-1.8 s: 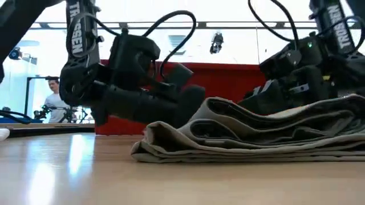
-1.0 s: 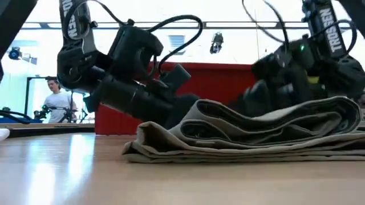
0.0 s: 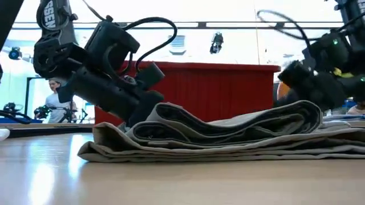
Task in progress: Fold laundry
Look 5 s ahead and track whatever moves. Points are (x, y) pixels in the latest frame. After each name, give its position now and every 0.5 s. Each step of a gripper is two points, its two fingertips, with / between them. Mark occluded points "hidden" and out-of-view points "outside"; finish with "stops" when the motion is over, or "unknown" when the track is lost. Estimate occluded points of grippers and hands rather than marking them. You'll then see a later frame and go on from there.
folded khaki pants: (226, 134) (226, 134) (226, 134) (226, 134) (226, 134) (226, 134) (226, 134) (198, 134) (127, 134) (85, 133) (86, 133)
left gripper: (173, 142)/(168, 140) (178, 131)/(168, 130) (183, 121)/(168, 120) (193, 86)/(180, 85) (204, 46)/(196, 43) (216, 6)/(211, 2) (185, 85)/(176, 81) (146, 132)/(137, 129) (94, 133)/(93, 131) (71, 126)/(75, 122) (116, 87)/(120, 81)
right gripper: (268, 114)/(291, 124) (266, 103)/(286, 110) (263, 92)/(280, 96) outside outside outside outside outside outside outside outside

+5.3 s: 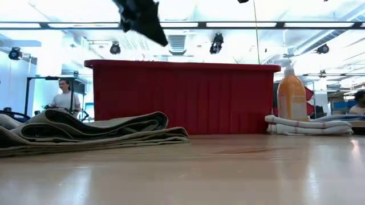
gray T-shirt: hidden hidden hidden hidden hidden hidden (216, 82) (218, 58) (254, 68) (296, 103) (302, 106)
left gripper: (165, 46)/(168, 43) (162, 37)/(165, 34) (162, 48)/(165, 43) (157, 52)/(160, 46) (154, 54)/(156, 49) (154, 55)/(156, 50) (154, 54)/(156, 48) (156, 42)/(158, 38) outside (202, 1)/(200, 0) (232, 39)/(247, 3)
right gripper: outside outside outside outside (209, 81)/(219, 82) (212, 76)/(215, 76) (214, 29)/(217, 29) (217, 0)/(220, 0) outside outside outside

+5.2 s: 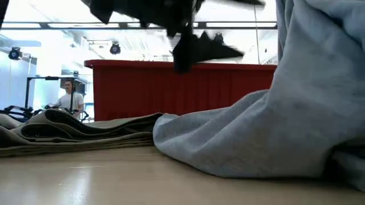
gray T-shirt: (302, 105) (297, 101) (291, 96) (255, 86) (196, 65) (204, 64) (202, 64) (203, 62) (214, 61) (233, 73) (241, 81)
right gripper: outside outside outside outside outside (212, 19)/(219, 27) (207, 17)/(212, 20) (205, 9)/(208, 10) outside outside outside

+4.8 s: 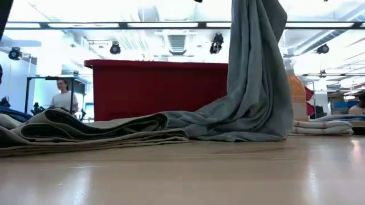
gray T-shirt: (246, 81) (229, 80) (212, 78) (200, 77) (198, 77) (197, 78) (199, 81) (210, 90) (220, 96) stops
left gripper: outside outside outside outside outside outside outside outside outside (212, 33)/(233, 32) (225, 45)/(243, 48)
right gripper: outside outside outside outside outside (216, 13)/(217, 14) outside outside (234, 0)/(235, 0) (231, 0)/(233, 0) (230, 0)/(232, 0)

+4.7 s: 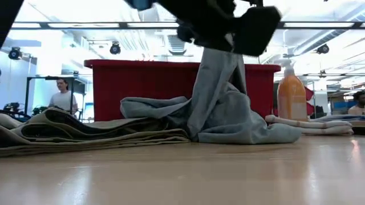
gray T-shirt: (218, 98) (218, 98) (218, 98) (218, 98) (219, 98) (220, 89) (234, 78) (228, 79) (211, 83) (204, 87) (208, 87)
left gripper: (225, 48)/(245, 51) (224, 41)/(242, 45) (222, 53)/(237, 59) (216, 67)/(229, 75) (223, 75)/(229, 78) outside outside outside outside outside outside
right gripper: (230, 0)/(232, 0) (230, 0)/(231, 0) (228, 0)/(230, 0) (229, 0)/(231, 0) (232, 0)/(233, 0) (244, 1)/(246, 2) (258, 1)/(260, 1) (262, 13)/(267, 7) (261, 33)/(271, 19) (260, 59)/(280, 46) (239, 46)/(247, 46)

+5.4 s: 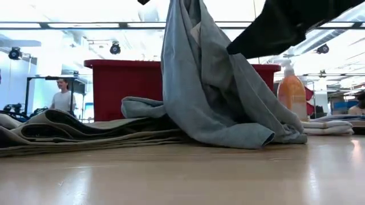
gray T-shirt: (214, 87) (216, 89) (217, 89) (217, 88) (220, 79) (225, 66) (222, 61) (216, 61) (195, 87) (182, 102) (182, 102)
right gripper: (227, 50)/(236, 56) (214, 32)/(219, 33) (212, 46)/(218, 36) (220, 45)/(223, 43) outside outside outside outside outside outside outside

